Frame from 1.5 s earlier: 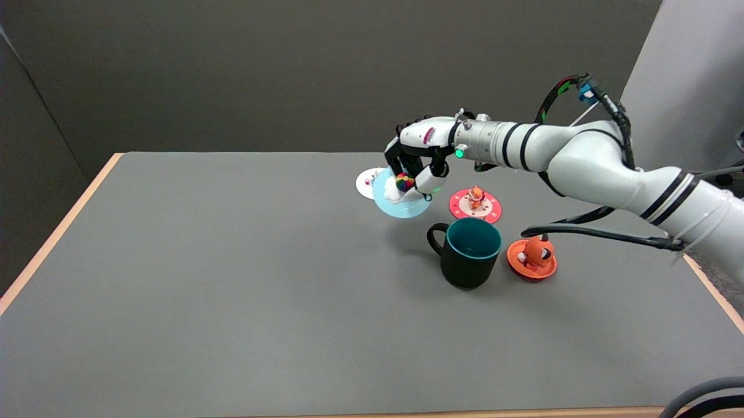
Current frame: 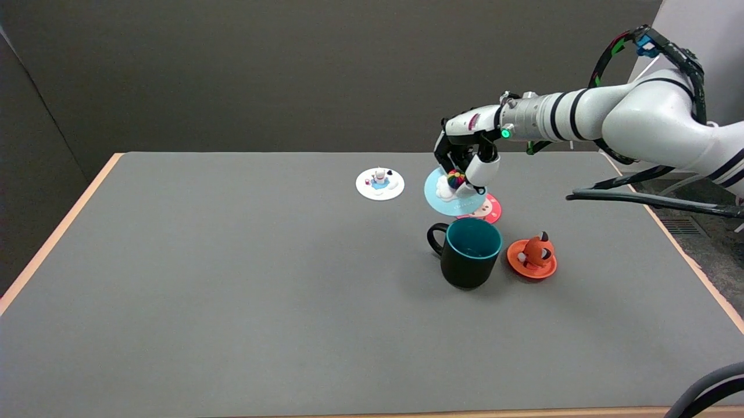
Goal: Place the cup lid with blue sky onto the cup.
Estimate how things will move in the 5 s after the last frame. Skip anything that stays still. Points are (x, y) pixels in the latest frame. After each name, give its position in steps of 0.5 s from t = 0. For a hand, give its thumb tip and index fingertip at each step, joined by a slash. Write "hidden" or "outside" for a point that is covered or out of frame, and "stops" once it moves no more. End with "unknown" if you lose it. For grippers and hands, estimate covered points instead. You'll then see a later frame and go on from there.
light blue rainbow cup lid: (455, 190) (459, 191) (466, 192) (470, 199) (469, 206) (467, 208) (469, 213) (473, 217) (474, 222) (471, 228) (472, 232)
white five-fingered robot hand: (460, 192)/(451, 176) (464, 193)/(456, 177) (469, 194)/(462, 178) (472, 200)/(465, 184) (471, 206)/(465, 190) (468, 208)/(462, 192) (471, 213)/(465, 196) (476, 218)/(470, 201) (478, 224)/(471, 206) (476, 229)/(469, 212) (477, 233)/(470, 216)

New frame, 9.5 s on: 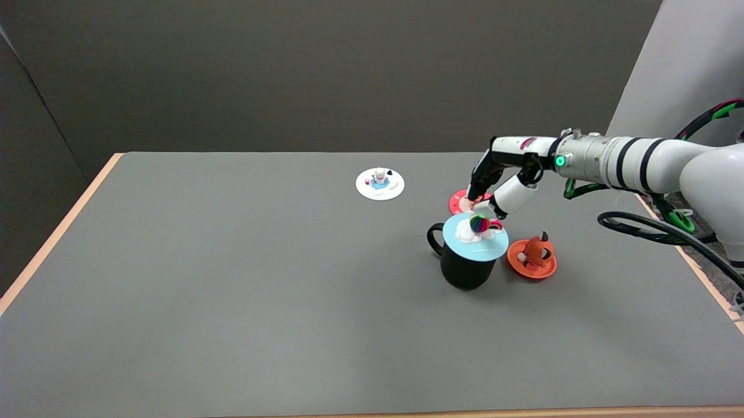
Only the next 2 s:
white five-fingered robot hand: (474, 209)/(470, 199) (478, 153)/(480, 134) (481, 97)/(490, 69) (503, 90)/(529, 49) (538, 117)/(577, 77)

